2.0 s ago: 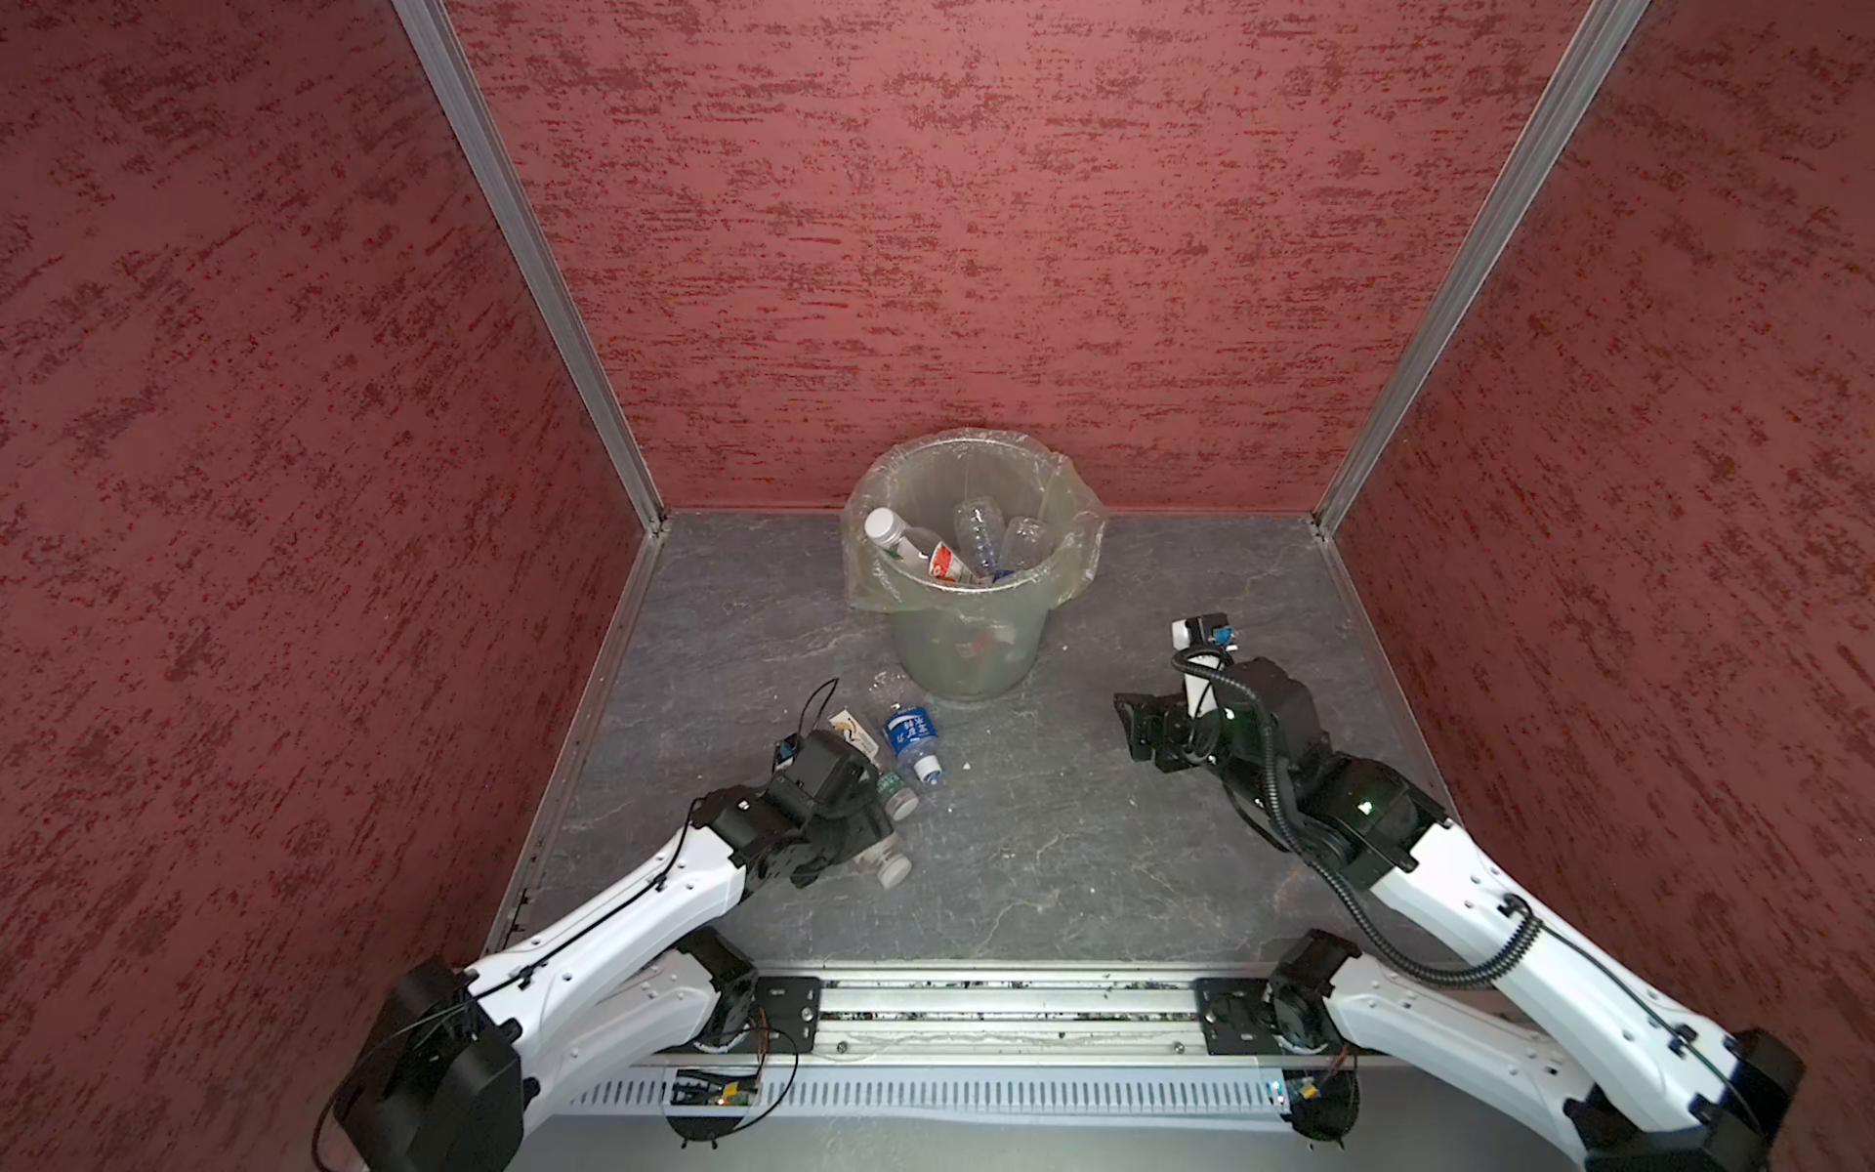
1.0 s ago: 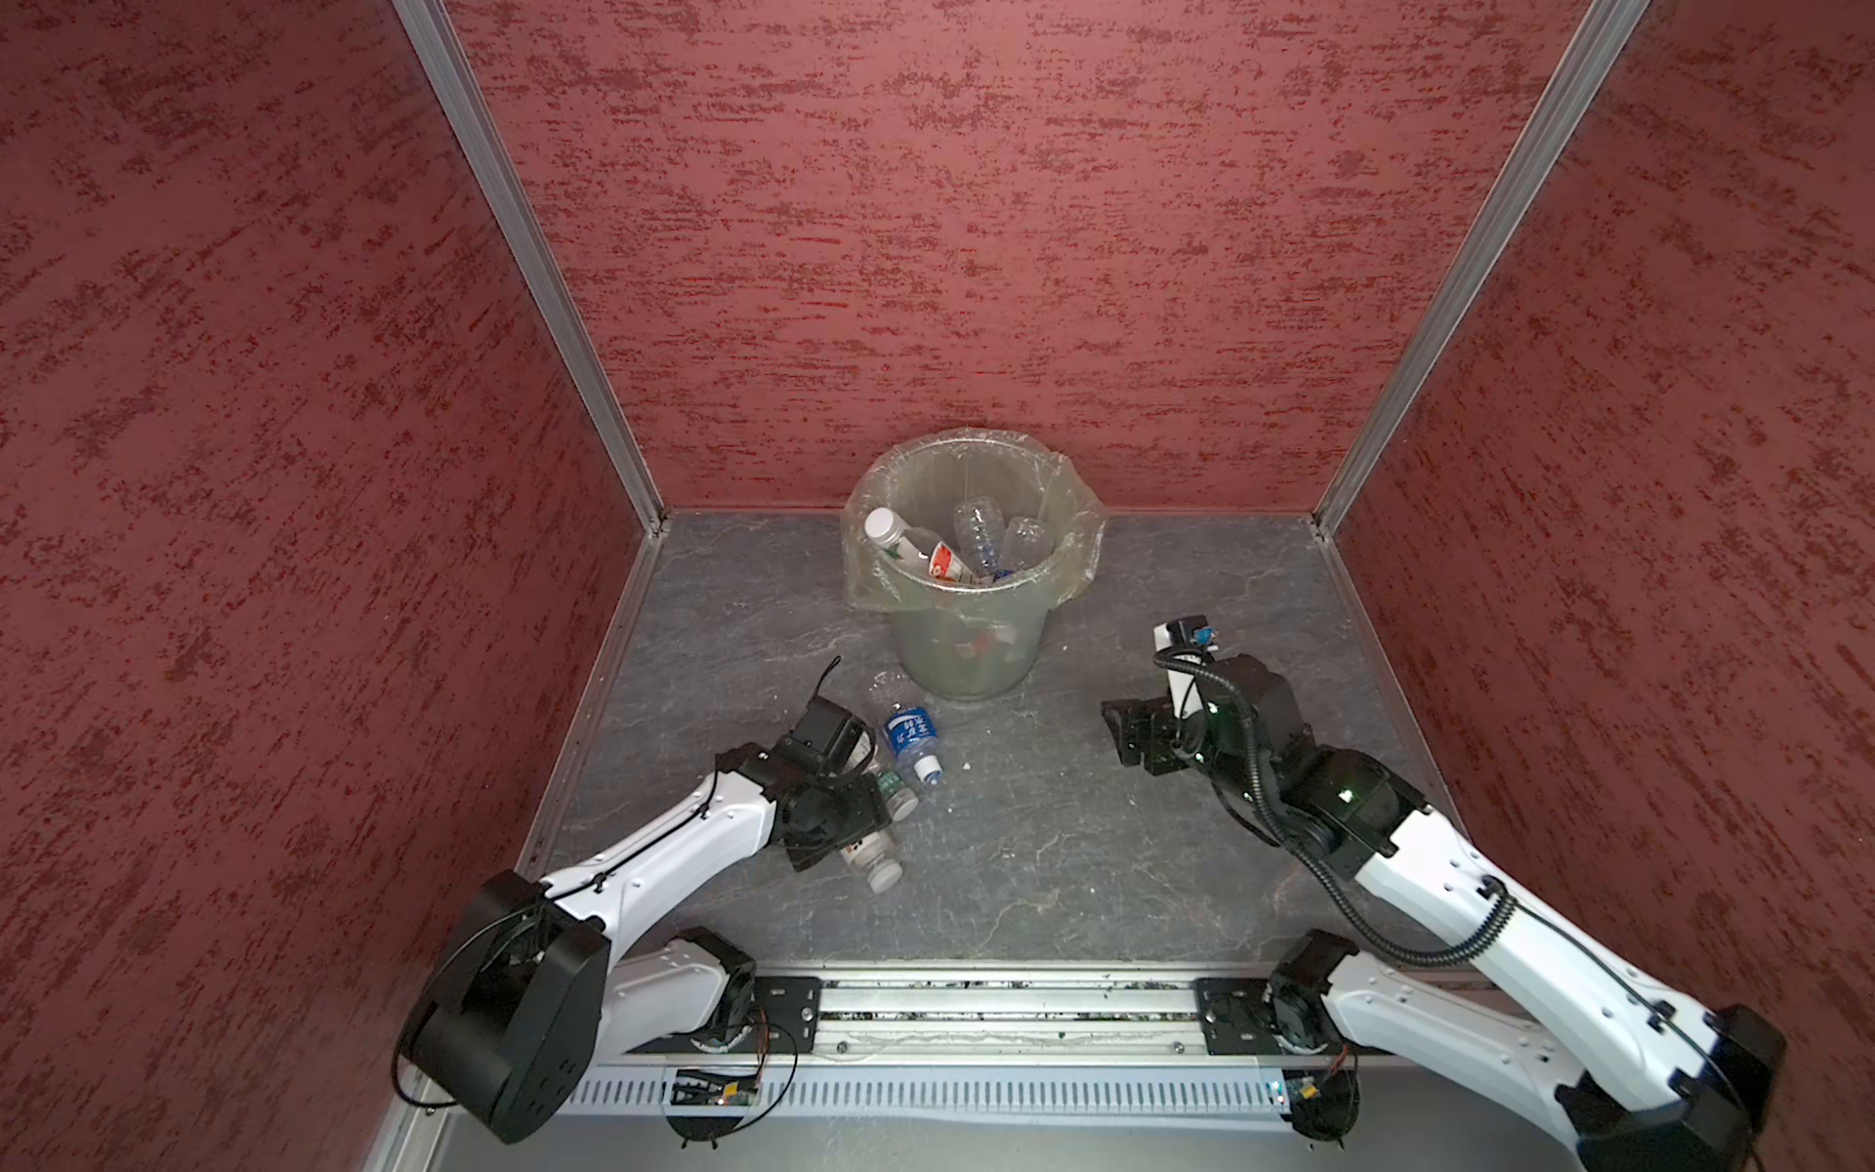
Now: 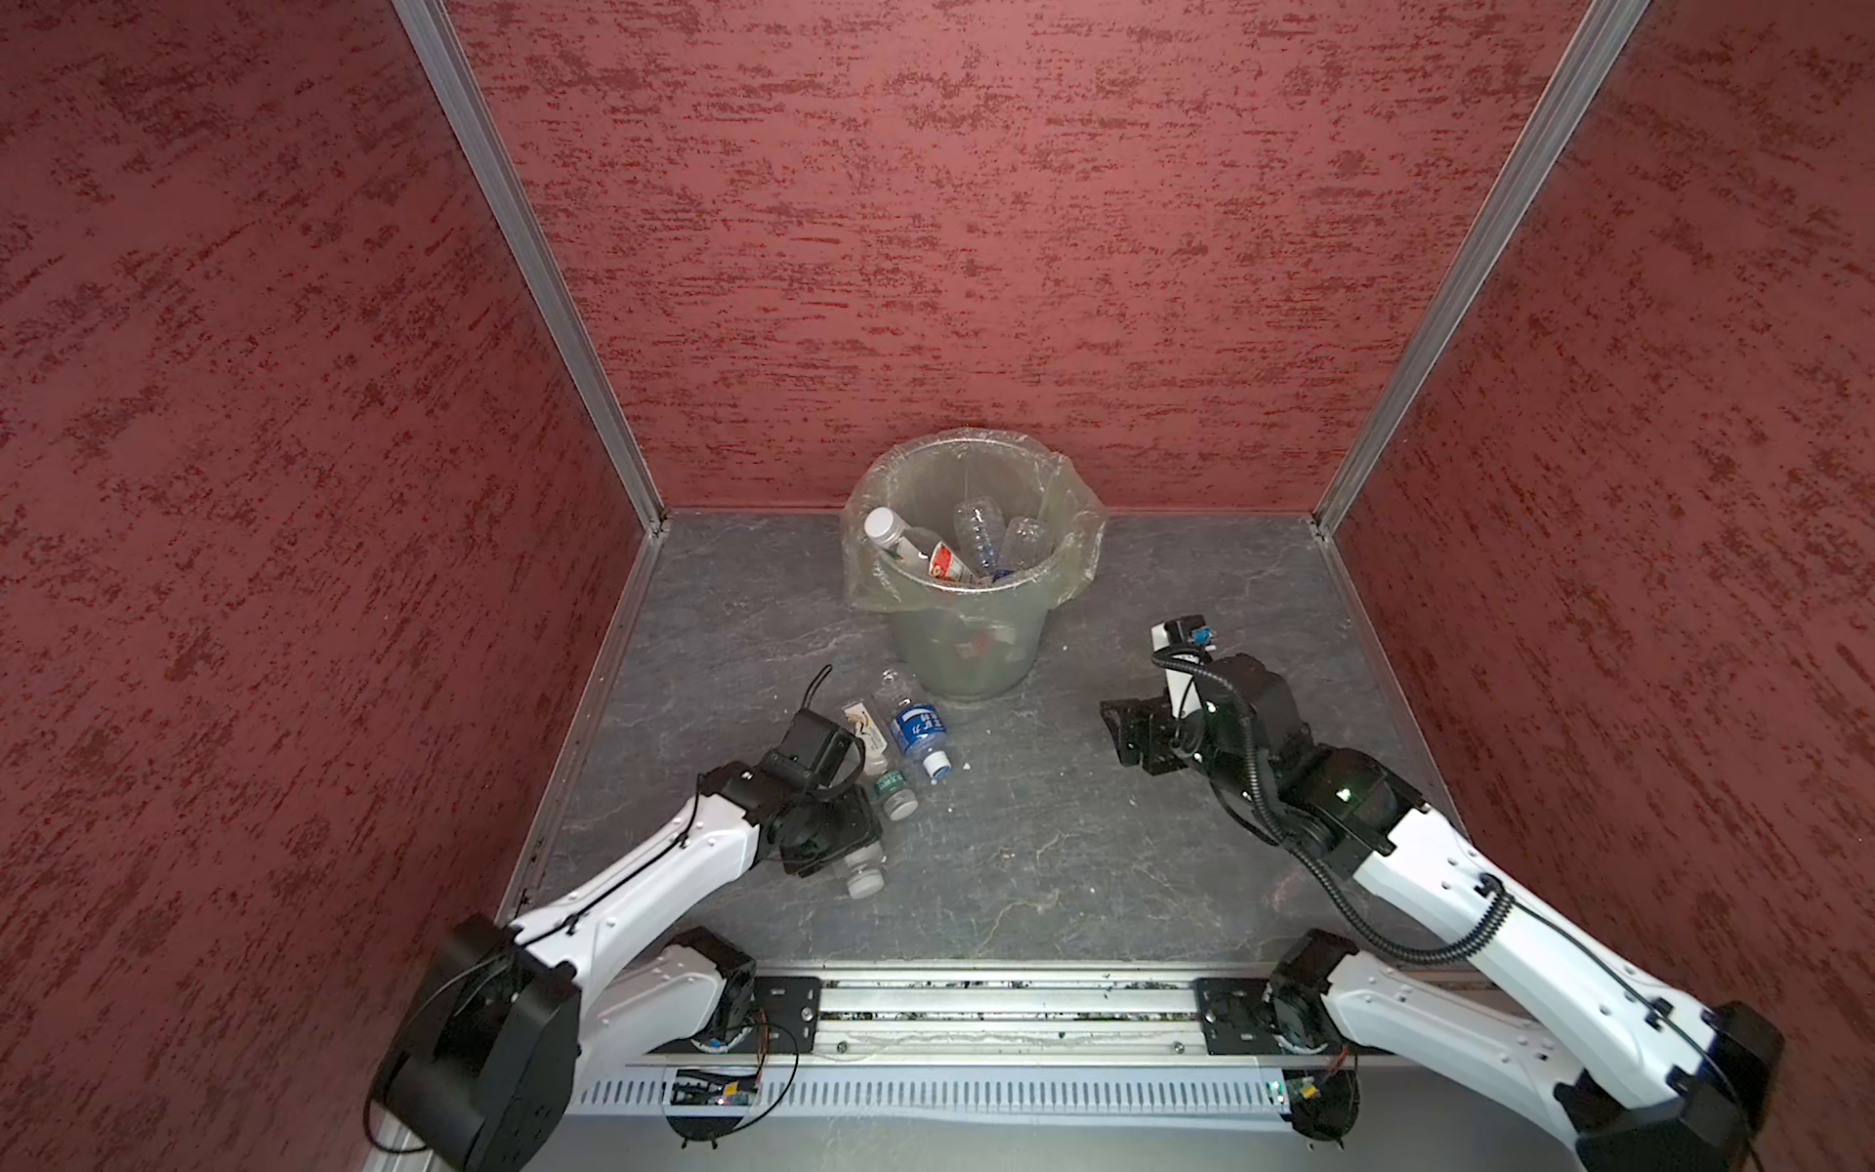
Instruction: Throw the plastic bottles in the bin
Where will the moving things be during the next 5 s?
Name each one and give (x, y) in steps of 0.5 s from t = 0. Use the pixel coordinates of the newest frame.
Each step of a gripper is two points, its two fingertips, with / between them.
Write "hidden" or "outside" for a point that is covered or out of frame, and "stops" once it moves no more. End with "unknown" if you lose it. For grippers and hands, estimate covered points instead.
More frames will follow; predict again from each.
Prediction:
clear bottle with orange label: (850, 844) (844, 820) (847, 771) (902, 618) (985, 529) (946, 548) stops
robot's left gripper: (840, 849)/(879, 830) (832, 815)/(872, 803) (832, 781)/(876, 787) (890, 631)/(941, 639) (930, 459)/(1008, 455) (874, 485)/(957, 484) (835, 623)/(913, 618) (826, 711)/(899, 696) (827, 750)/(898, 726) (825, 771)/(894, 741) (833, 751)/(890, 723)

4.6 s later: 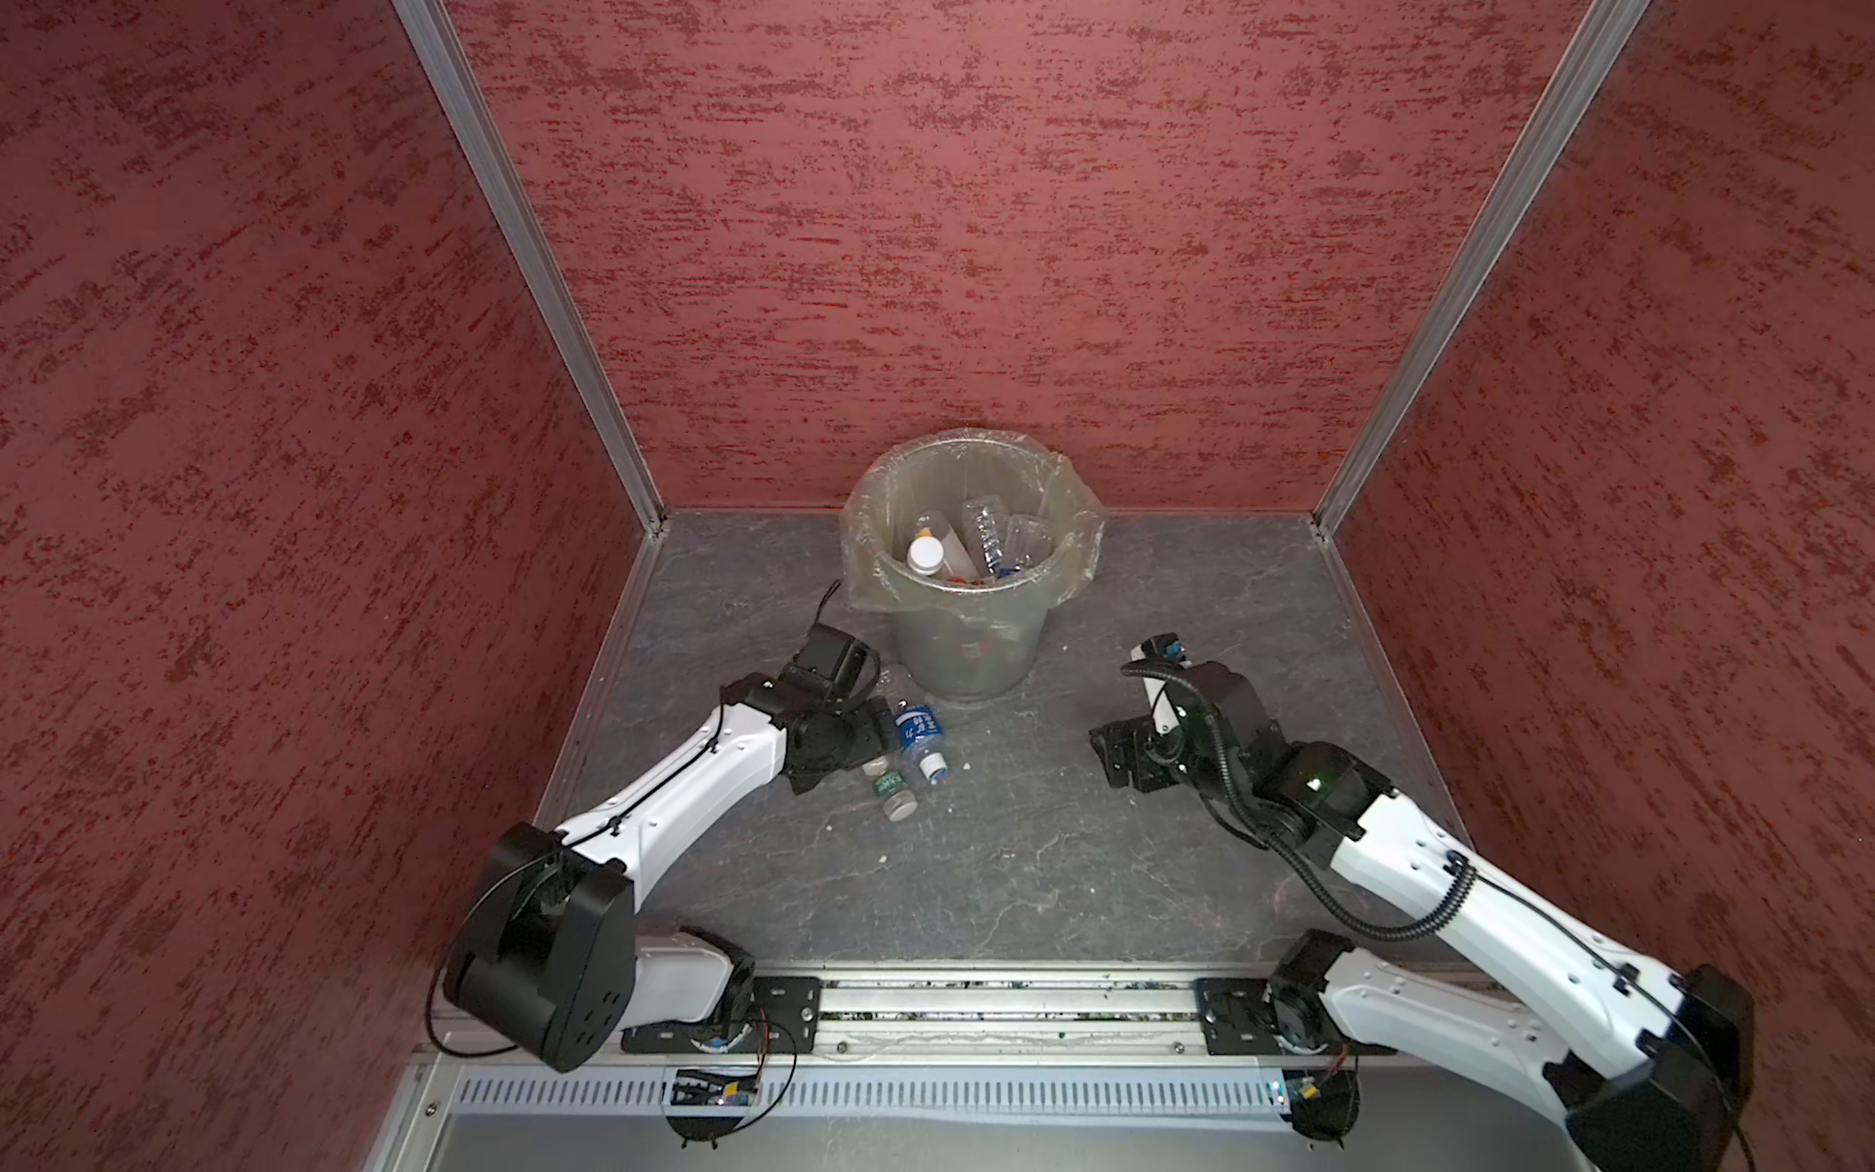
clear bottle with green band: (876, 762) (869, 768) (862, 773) (856, 778) (851, 781) (848, 782) (847, 787) (845, 795) (843, 791) stops

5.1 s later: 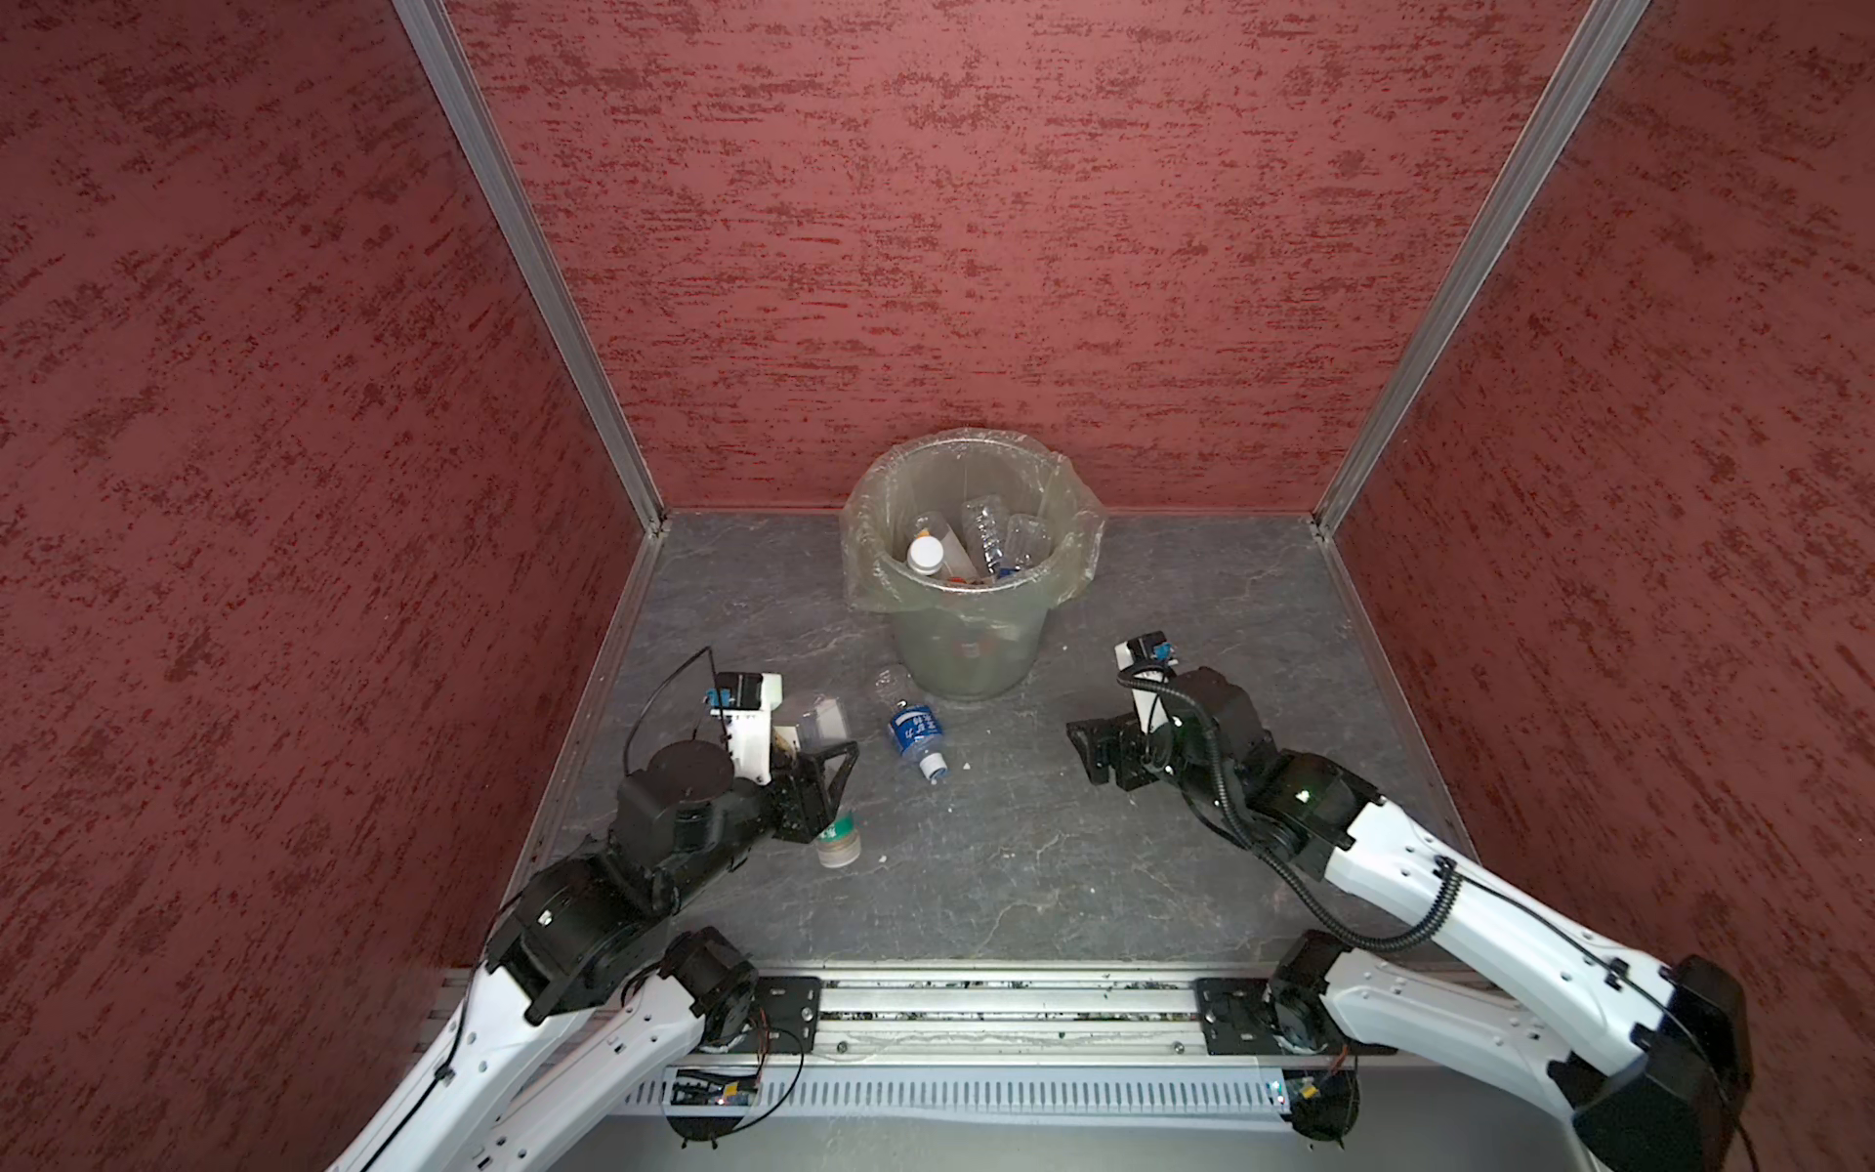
clear bottle with green band: (829, 779) (831, 691) (952, 410) (973, 479) (987, 524) stops
robot's left gripper: (816, 744)/(856, 748) (799, 663)/(842, 673) (925, 376)/(982, 374) (902, 443)/(973, 429) (850, 518)/(924, 509) (819, 630)/(890, 615) (835, 701)/(901, 677) (849, 736)/(912, 703) (856, 747)/(915, 711) (868, 732)/(920, 698) (852, 734)/(903, 705)

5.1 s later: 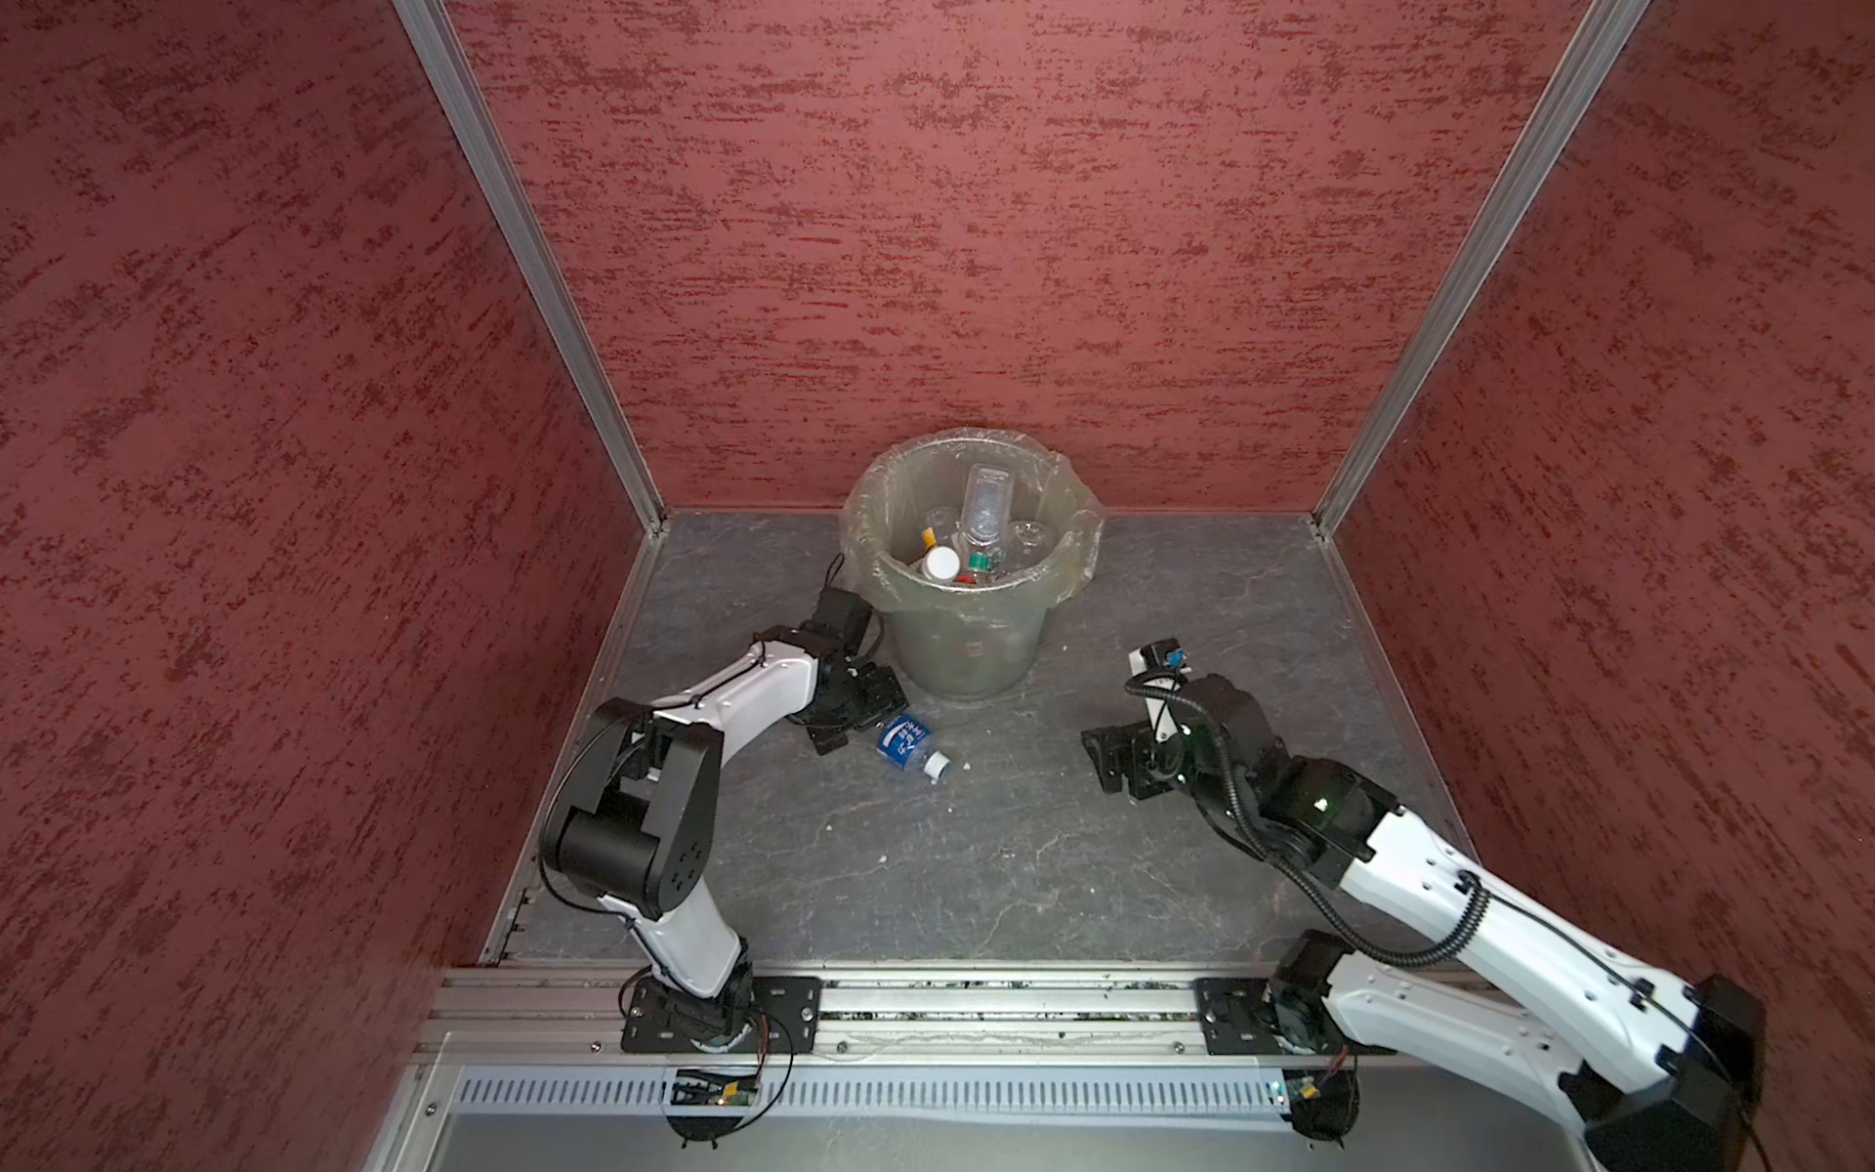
clear bottle with blue label: (896, 732) (894, 762) (861, 759) (856, 765) (858, 768) (858, 772) (857, 775) (856, 778) (848, 770) (828, 764) (803, 757)
robot's left gripper: (848, 737)/(900, 709) (861, 762)/(904, 735) (831, 751)/(875, 730) (834, 760)/(882, 748) (834, 775)/(892, 761) (842, 771)/(895, 760) (840, 772)/(887, 763) (845, 772)/(887, 763) (841, 755)/(880, 744) (815, 735)/(857, 727) (795, 738)/(838, 734)

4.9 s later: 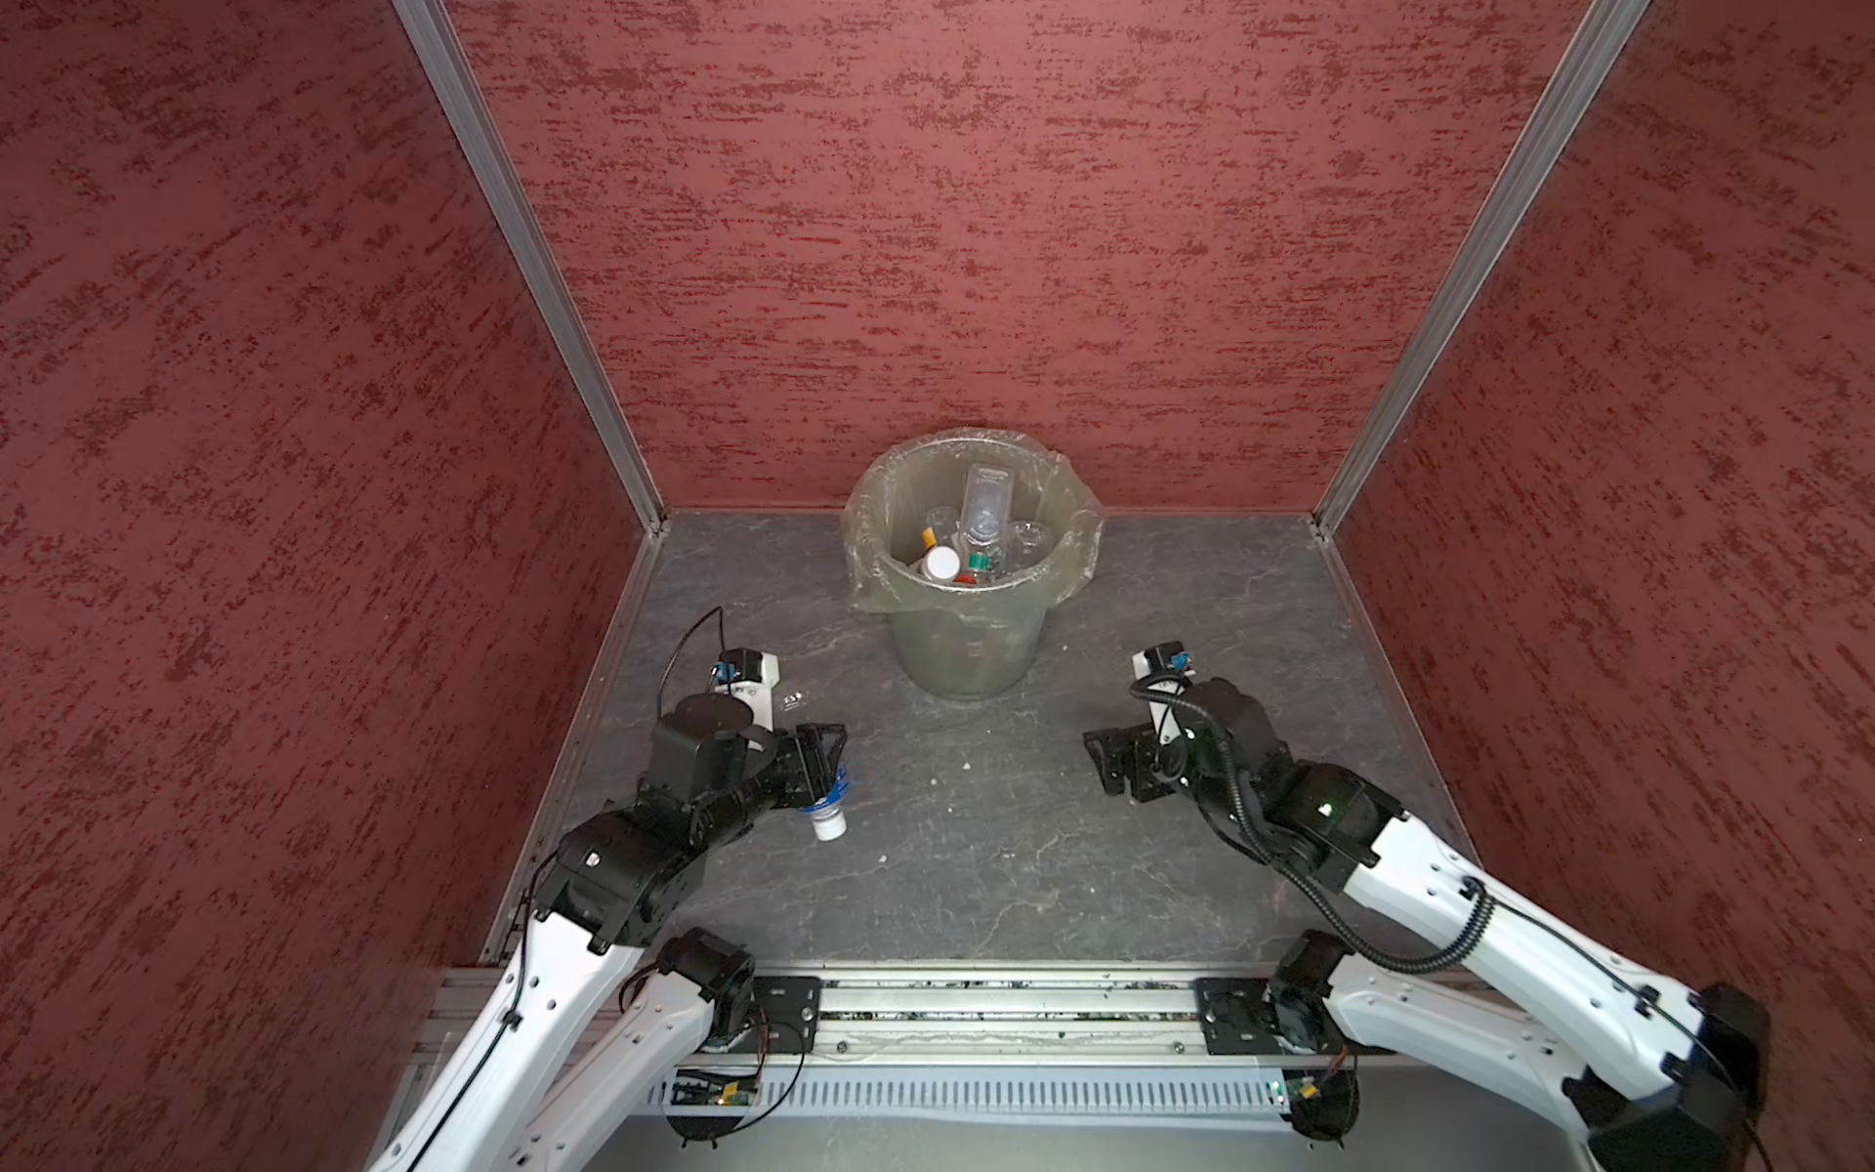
clear bottle with blue label: (811, 762) (770, 738) (926, 462) (962, 521) (994, 544) stops
robot's left gripper: (801, 737)/(843, 732) (760, 712)/(806, 709) (907, 435)/(955, 434) (896, 455)/(972, 445) (859, 453)/(938, 444) (831, 537)/(906, 532) (815, 598)/(889, 593) (796, 645)/(869, 633) (790, 647)/(864, 647) (738, 665)/(818, 660) (688, 663)/(764, 651)
robot's right gripper: (1085, 739)/(1151, 720) (1082, 741)/(1148, 722) (1085, 738)/(1151, 720) (1091, 736)/(1157, 717) (1090, 738)/(1158, 719) (1089, 734)/(1161, 716) (1090, 720)/(1163, 703) (1116, 675)/(1199, 665) (1175, 627)/(1263, 631) stops

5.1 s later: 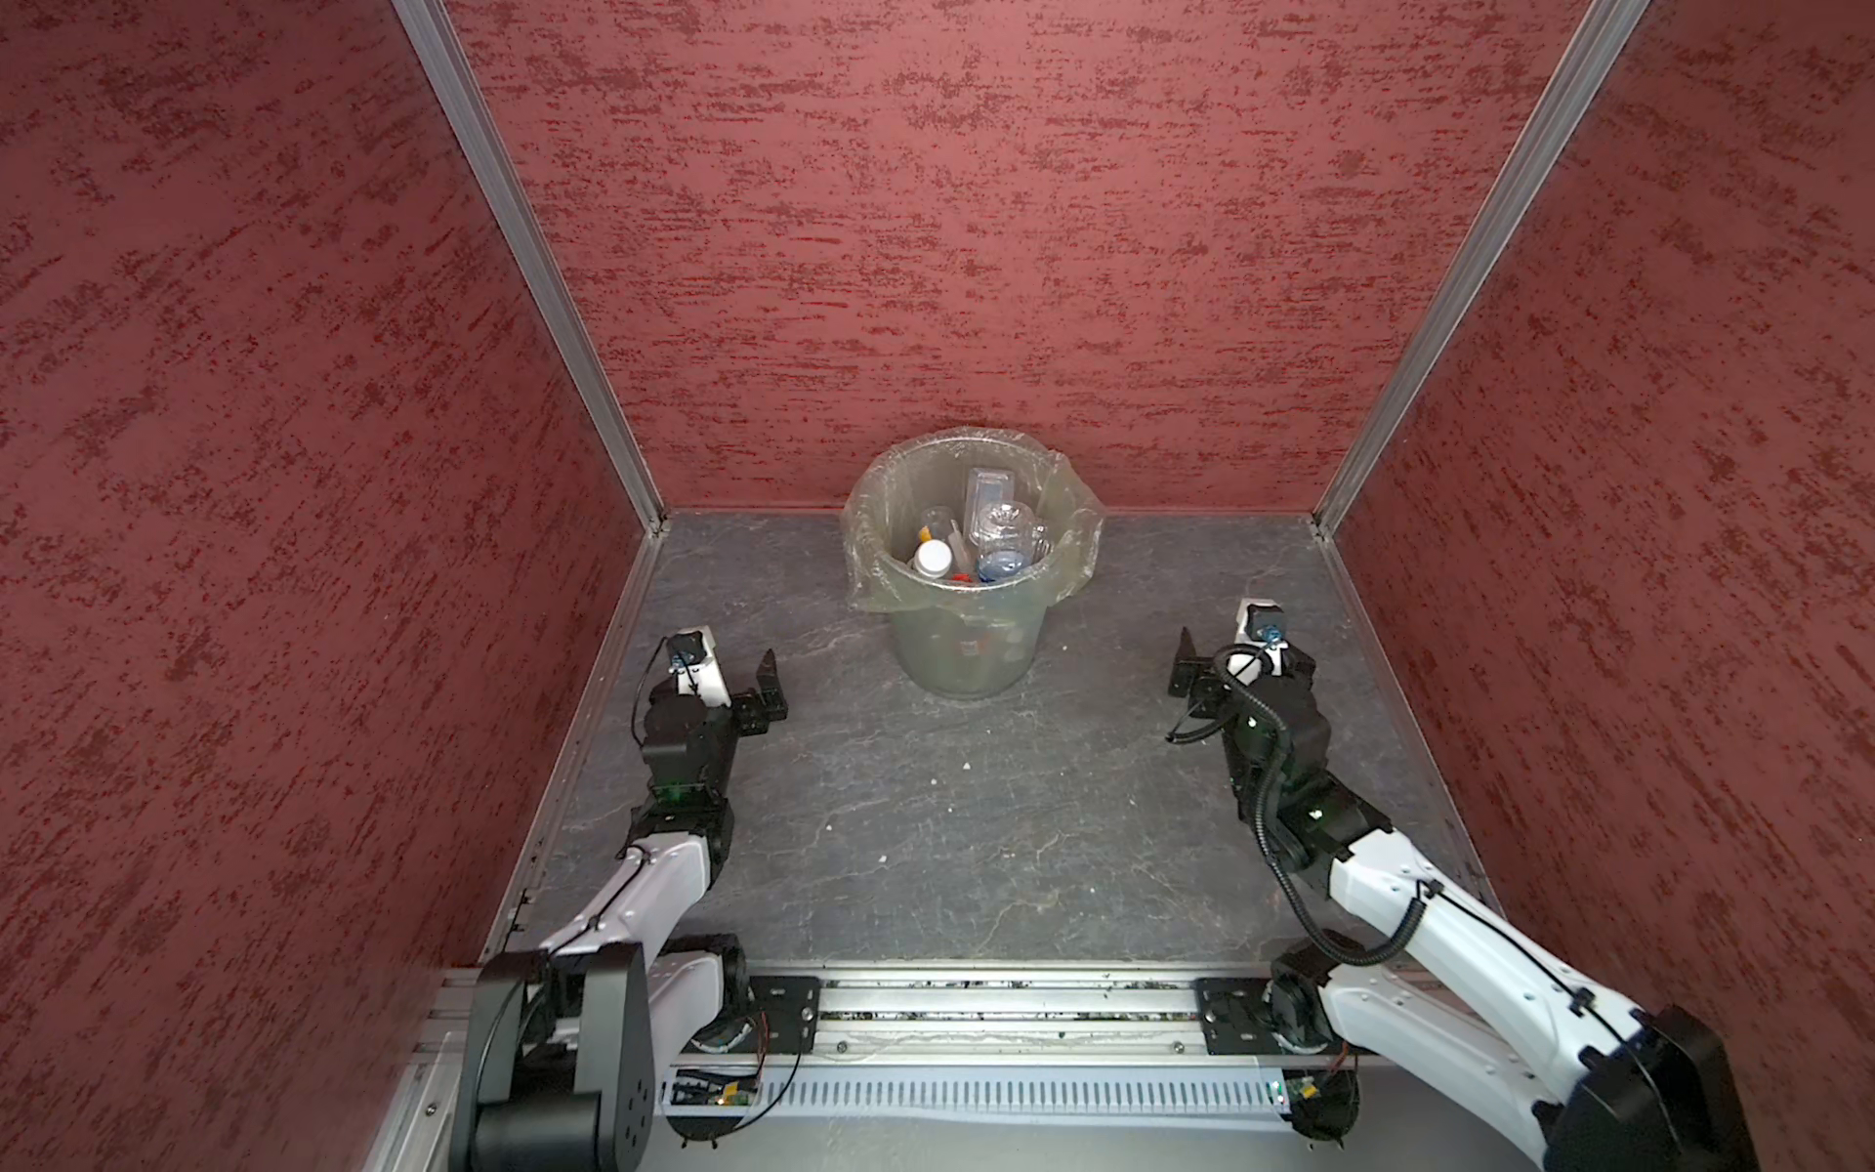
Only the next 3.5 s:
robot's left gripper: (696, 663)/(770, 653) (730, 663)/(797, 660) (742, 648)/(808, 648) stops
robot's right gripper: (1188, 631)/(1272, 636) (1209, 627)/(1292, 636) (1230, 635)/(1309, 647) (1228, 642)/(1303, 652) (1212, 656)/(1284, 661) stops

